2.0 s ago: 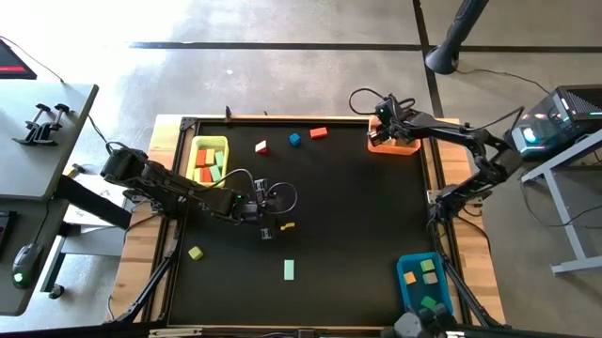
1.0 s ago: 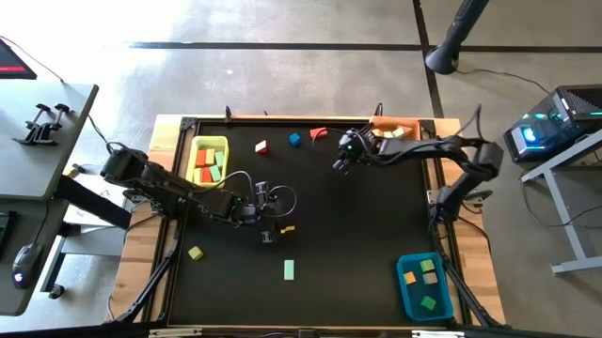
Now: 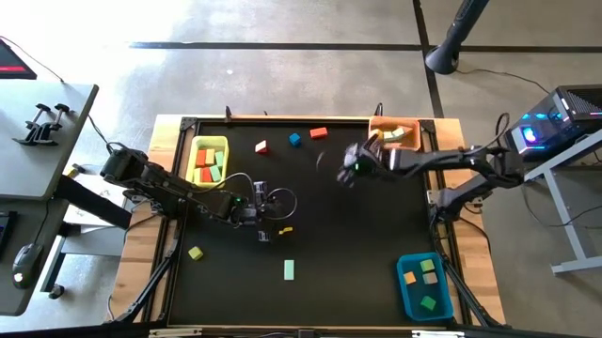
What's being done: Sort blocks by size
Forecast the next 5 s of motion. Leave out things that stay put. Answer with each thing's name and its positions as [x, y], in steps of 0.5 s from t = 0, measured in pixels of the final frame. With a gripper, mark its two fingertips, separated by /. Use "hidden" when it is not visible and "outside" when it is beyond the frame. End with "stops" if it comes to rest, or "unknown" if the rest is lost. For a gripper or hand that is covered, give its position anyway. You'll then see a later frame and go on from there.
yellow-green cube: hidden hidden hidden hidden [273, 215] [281, 222] [289, 230] [288, 230] [287, 229] [337, 236] hidden
left gripper: [262, 211]/[264, 222] [260, 211]/[262, 222] [263, 210]/[266, 220] [266, 209]/[270, 219] [270, 210]/[274, 219] [280, 218]/[282, 228] [290, 225]/[289, 236] [289, 224]/[287, 235] [288, 224]/[285, 234] [287, 220]/[280, 234] [288, 221]/[279, 235]
right gripper: [350, 161]/[342, 178] [340, 215]/[337, 230] [328, 211]/[324, 227] [316, 208]/[311, 223] [304, 206]/[300, 222] [298, 214]/[299, 229] [292, 223]/[298, 236] [289, 224]/[294, 234] [286, 225]/[291, 232] [336, 231]/[337, 240] [395, 265]/[396, 275]

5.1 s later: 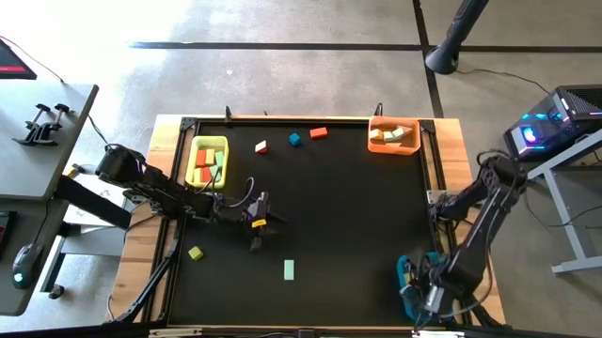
mint green rectangular block: [289, 269] [289, 269] [289, 269] [289, 269] [290, 263] [298, 231] [302, 196] [304, 195] hidden hidden hidden
left gripper: [288, 222]/[279, 235] [281, 229]/[275, 244] [274, 236]/[271, 254] [276, 244]/[272, 260] [294, 255]/[282, 263] [303, 228]/[293, 234] [304, 192]/[299, 202] [306, 191]/[301, 201] [251, 178]/[248, 189] [217, 166]/[215, 177] [216, 163]/[214, 180]
right gripper: [406, 273]/[407, 284] [391, 255]/[388, 267] [376, 237]/[369, 251] [360, 219]/[350, 234] [357, 212]/[345, 226] [357, 213]/[345, 227] [357, 213]/[345, 227] [355, 216]/[344, 229] [354, 213]/[343, 226] stops

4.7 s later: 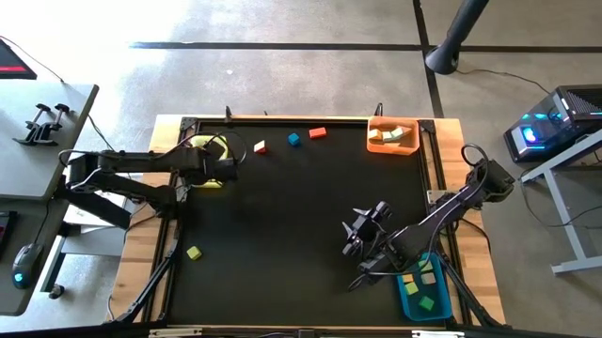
yellow-green cube: [194, 253] [194, 253] [194, 253] hidden hidden hidden [286, 227] [303, 216] [311, 222] [335, 240] [383, 271]
left gripper: [209, 161]/[207, 173] [220, 164]/[218, 185] [211, 235]/[197, 250] [203, 245]/[186, 259] [198, 249]/[189, 256] [247, 237]/[243, 247] [287, 222]/[284, 233] [305, 211]/[300, 220] [308, 209]/[304, 219] [312, 205]/[308, 217] [313, 210]/[308, 223]
right gripper: [353, 208]/[341, 222] [353, 208]/[341, 222] [346, 200]/[336, 213] [343, 194]/[333, 207] [342, 195]/[332, 208] [337, 204]/[329, 217] [323, 209]/[317, 224] [306, 210]/[303, 223] [311, 217]/[308, 226] [335, 234]/[332, 244] [385, 267]/[383, 278]

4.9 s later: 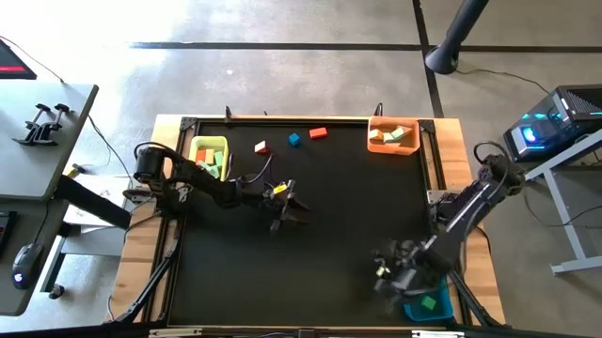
yellow-green cube: [383, 271] hidden hidden hidden hidden [420, 295] stops
red rectangular block: [318, 133] [318, 133] [318, 133] [318, 133] [318, 133] [318, 133] [318, 133] [318, 133] [318, 133] [317, 137] [320, 159]
left gripper: [313, 210]/[308, 223] [313, 210]/[308, 223] [313, 210]/[308, 223] [313, 210]/[308, 223] [306, 197]/[302, 209] [300, 183]/[296, 195] [273, 158]/[279, 173] [263, 150]/[271, 165] [266, 157]/[276, 173] [269, 166]/[278, 182] [269, 168]/[278, 184]
right gripper: [383, 266]/[380, 276] [394, 270]/[393, 284] [406, 275]/[406, 291] [418, 280]/[419, 299] [391, 237]/[387, 256] [364, 194]/[356, 213] [337, 170]/[331, 187] [328, 137]/[322, 152] [319, 127]/[317, 140] [318, 132]/[316, 143] [322, 154]/[319, 165]

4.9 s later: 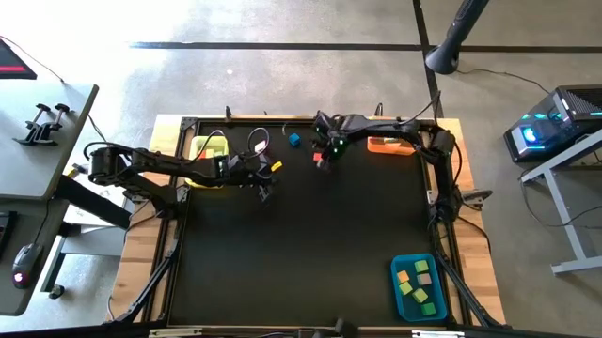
red rectangular block: [321, 157] [315, 170] [310, 184] [309, 193] [313, 192] [313, 188] [316, 190] [314, 197] [312, 203] [307, 211] [301, 219]
left gripper: [269, 167]/[278, 183] [269, 171]/[278, 187] [270, 174]/[277, 190] [270, 178]/[277, 194] [270, 180]/[277, 196] [270, 180]/[277, 196] [273, 183]/[279, 199] [281, 190]/[285, 207] [289, 197]/[290, 214] [297, 204]/[296, 221] [304, 211]/[301, 225]
right gripper: [323, 151]/[320, 162] [317, 165]/[314, 175] [312, 178]/[308, 188] [311, 187]/[308, 197] [315, 188]/[312, 198] [315, 185]/[312, 195] [322, 189]/[320, 197] [319, 194]/[318, 203] [316, 199]/[316, 208] [311, 205]/[313, 215] [305, 211]/[309, 221]

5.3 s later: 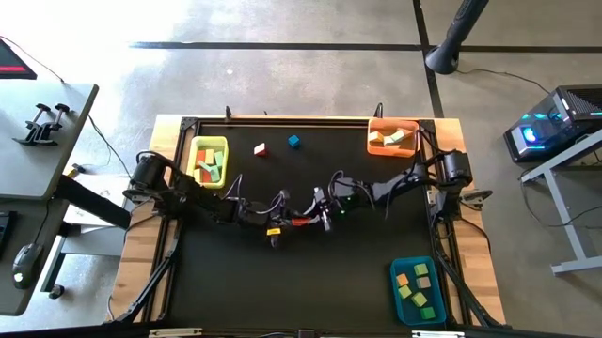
red rectangular block: [300, 221] hidden hidden [219, 167] hidden hidden hidden [218, 170] hidden [218, 170] [218, 170]
left gripper: [303, 216]/[301, 225] [264, 194]/[263, 204] [225, 173]/[225, 183] [216, 164]/[216, 178] [229, 164]/[234, 180] [239, 166]/[249, 182] [240, 169]/[250, 184] [241, 171]/[251, 186] [238, 175]/[246, 191] [235, 181]/[239, 200] [234, 185]/[238, 204]
right gripper: [304, 213]/[309, 223] [302, 204]/[303, 216] [300, 194]/[298, 209] [300, 192]/[296, 207] [299, 175]/[297, 192] [298, 156]/[297, 172] [297, 147]/[294, 161] [296, 138]/[291, 150] [299, 147]/[295, 157] [314, 195]/[313, 205] [376, 247]/[376, 258]

